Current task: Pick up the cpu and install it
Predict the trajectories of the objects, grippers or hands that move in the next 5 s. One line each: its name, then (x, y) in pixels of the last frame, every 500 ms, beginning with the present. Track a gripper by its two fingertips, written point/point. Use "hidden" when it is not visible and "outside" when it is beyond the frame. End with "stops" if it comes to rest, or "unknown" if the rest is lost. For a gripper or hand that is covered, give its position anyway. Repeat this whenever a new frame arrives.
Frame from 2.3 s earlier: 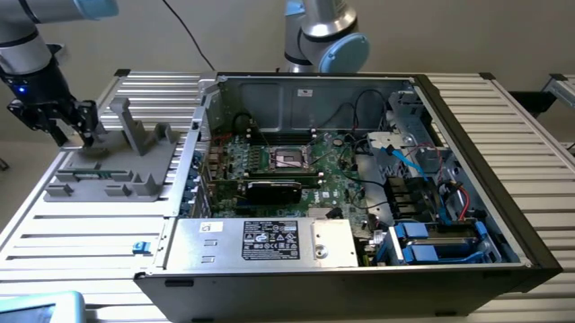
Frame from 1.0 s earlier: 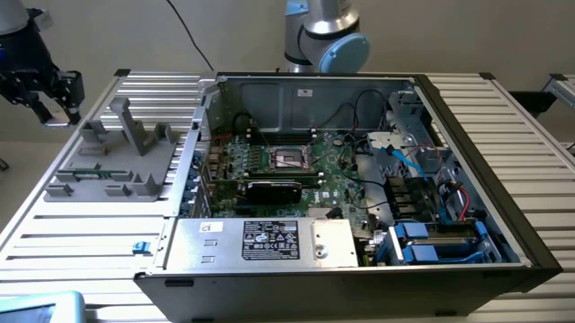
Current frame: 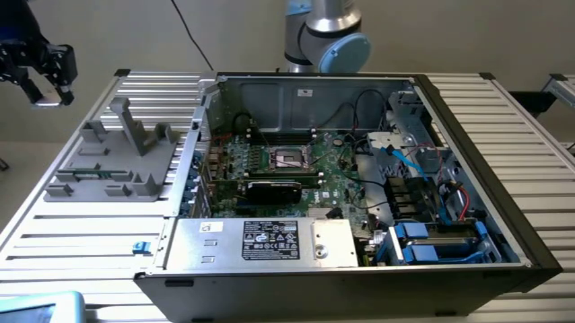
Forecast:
square silver CPU: (50, 100) (55, 90) (59, 79) (68, 73) (80, 70) (92, 67) (105, 64) (119, 62) (133, 60) (146, 58) (160, 56)
gripper: (68, 102)/(40, 101) (71, 91)/(42, 90) (76, 80)/(47, 79) (85, 72)/(55, 71) (96, 69)/(66, 67) (110, 68)/(80, 67) (123, 68)/(93, 66) (137, 67)/(107, 65) (150, 65)/(121, 63) (164, 62)/(134, 61) (177, 60)/(148, 58)

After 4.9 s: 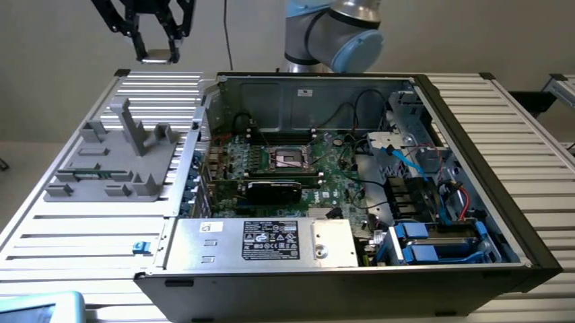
square silver CPU: (157, 57) (171, 56) (186, 55) (200, 55) (215, 55) (229, 55) (242, 56) (250, 58) (259, 60) (268, 62) (274, 65)
gripper: (174, 61)/(145, 59) (188, 59)/(159, 57) (203, 59)/(173, 57) (217, 59)/(187, 57) (231, 59)/(202, 57) (245, 59)/(216, 57) (259, 59)/(230, 57) (273, 59)/(244, 57) (282, 60)/(254, 59) (284, 65)/(256, 63) (288, 70)/(260, 68)

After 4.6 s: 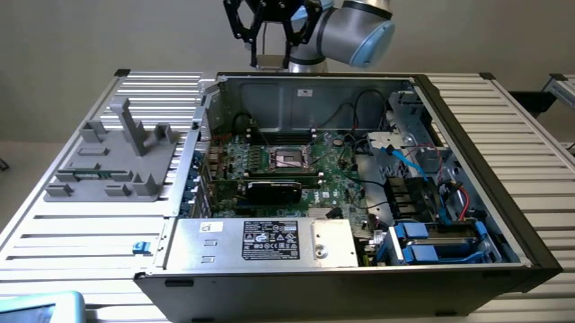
square silver CPU: (270, 62) (275, 66) (280, 70) (284, 73) (286, 75) stops
gripper: (284, 66)/(256, 64) (289, 71)/(262, 69) (295, 74)/(268, 72) (298, 78)/(271, 75) (299, 79)/(273, 77) stops

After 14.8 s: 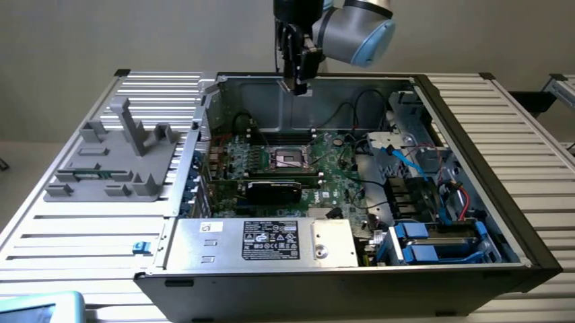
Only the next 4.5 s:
square silver CPU: (293, 85) (293, 86) (294, 87) (295, 88) (295, 89) (296, 90) (296, 92) (295, 98) (295, 103) (295, 109)
gripper: (299, 93)/(290, 80) (299, 95)/(291, 81) (299, 96)/(292, 82) (298, 96)/(292, 82) (297, 97)/(292, 82) (297, 97)/(293, 83) (296, 101)/(293, 86) (295, 105)/(294, 90) (296, 113)/(294, 98) (295, 118)/(294, 103)

